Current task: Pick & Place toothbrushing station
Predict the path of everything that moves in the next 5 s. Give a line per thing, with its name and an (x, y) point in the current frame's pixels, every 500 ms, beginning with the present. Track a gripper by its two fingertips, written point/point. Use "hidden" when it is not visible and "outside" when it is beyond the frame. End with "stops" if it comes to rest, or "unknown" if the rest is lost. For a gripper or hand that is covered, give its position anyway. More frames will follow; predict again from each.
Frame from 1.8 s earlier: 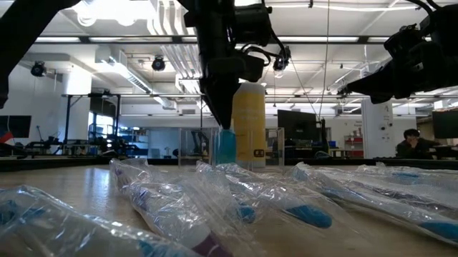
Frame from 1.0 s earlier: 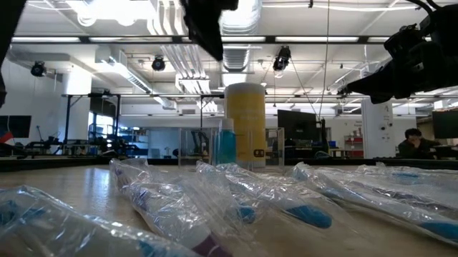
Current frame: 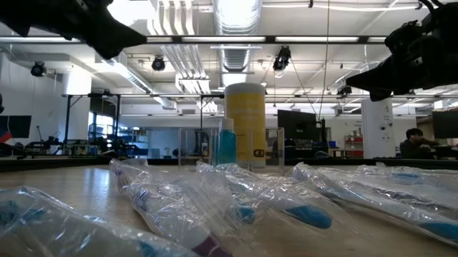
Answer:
robot's left gripper: (143, 37)/(143, 36) (137, 52)/(137, 52) (130, 55)/(130, 55) (130, 57)/(129, 57) (128, 67)/(127, 66) (125, 65)/(124, 64) (124, 69)/(124, 69) stops
robot's right gripper: (346, 82)/(345, 82) (345, 74)/(345, 74) (350, 73)/(350, 73) (365, 8)/(365, 8) (440, 8)/(440, 9) outside outside outside outside outside outside

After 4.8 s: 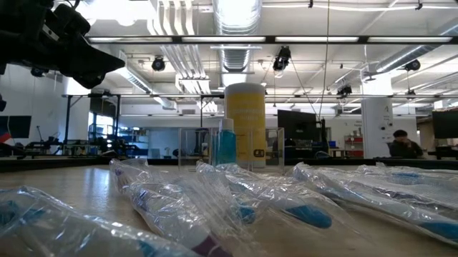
small blue mouthwash bottle: hidden hidden hidden hidden hidden (321, 29) (296, 51) (275, 72) (254, 89) (244, 102) (243, 107)
robot's right gripper: outside outside outside outside outside (329, 4)/(331, 11) (306, 27)/(309, 32) (281, 60)/(284, 63) (247, 74)/(251, 76) (244, 83)/(249, 85) (243, 87)/(248, 89)

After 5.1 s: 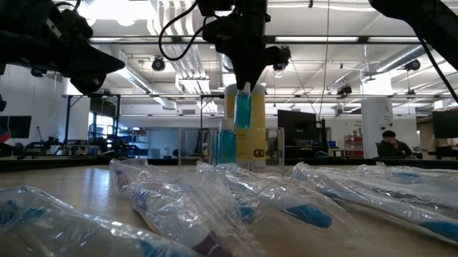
small blue mouthwash bottle: (243, 107) (243, 111) (243, 117) (241, 124) (241, 138) (234, 144) stops
robot's left gripper: (123, 72)/(123, 72) (123, 72)/(123, 72) (124, 72)/(123, 72) (124, 73)/(123, 72) (124, 73)/(123, 72) (124, 73)/(123, 72) (124, 73)/(123, 72) (123, 74)/(123, 74) (122, 70)/(121, 69) (124, 58)/(124, 57) (123, 62)/(123, 62)
robot's right gripper: (243, 88)/(248, 90) (242, 92)/(248, 94) (240, 101)/(246, 102) (240, 105)/(247, 106) (240, 119)/(247, 120) (229, 113)/(240, 116) (236, 84)/(245, 88) outside outside outside outside

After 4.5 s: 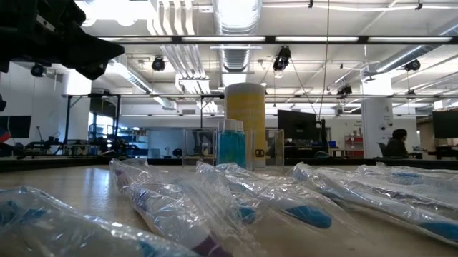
robot's left gripper: (124, 58)/(124, 57) (123, 62)/(123, 62) (114, 52)/(114, 52) (110, 53)/(110, 53) (110, 56)/(109, 55) (110, 56)/(109, 55) (110, 56)/(109, 56) (110, 60)/(109, 59) stops
robot's right gripper: outside outside outside (357, 10)/(357, 10) outside (358, 1)/(358, 1) outside outside outside outside outside

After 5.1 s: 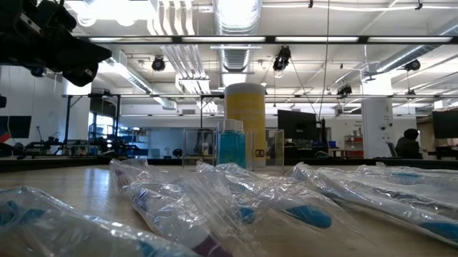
small blue mouthwash bottle: hidden hidden hidden hidden hidden (291, 66) (277, 59) (255, 49) (260, 64) (260, 68) (255, 83)
robot's left gripper: (110, 61)/(109, 60) (110, 61)/(109, 60) (110, 61)/(109, 60) (110, 61)/(109, 60) (110, 58)/(110, 57) (111, 58)/(110, 57) (111, 59)/(111, 58) (113, 58)/(113, 58) (113, 66)/(112, 64) (115, 68)/(114, 67) (115, 69)/(114, 68)
robot's right gripper: outside outside outside outside outside (314, 33)/(317, 40) (269, 47)/(270, 52) (261, 37)/(261, 41) (267, 52)/(265, 55) (271, 53)/(267, 54) (264, 83)/(258, 83)

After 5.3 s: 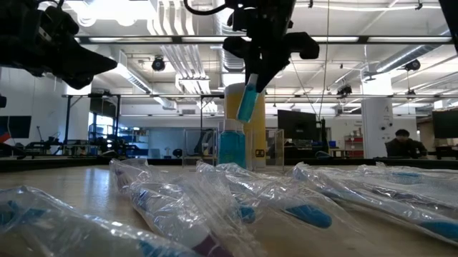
small blue mouthwash bottle: (230, 145) (230, 145) (230, 145) (231, 145) (236, 145) (239, 145) stops
small blue mouthwash bottle: (248, 99) (246, 100) (247, 94) (247, 107) (250, 113) (251, 114) (248, 133) (246, 145) stops
robot's left gripper: (115, 71)/(114, 70) (113, 75)/(113, 75) (113, 75)/(113, 75) (113, 76)/(113, 75) (113, 79)/(113, 79) (113, 80)/(113, 79) (113, 80)/(113, 79) (113, 80)/(112, 80) (115, 96)/(115, 96) (134, 109)/(134, 109) (156, 125)/(156, 125)
robot's right gripper: (256, 90)/(249, 89) (255, 98)/(248, 97) (255, 86)/(248, 85) (254, 96)/(247, 95) (256, 106)/(248, 104) (257, 107)/(248, 105) (253, 106)/(241, 104) (252, 64)/(244, 65) (264, 43)/(264, 43) (293, 78)/(293, 78) (314, 121)/(314, 121)

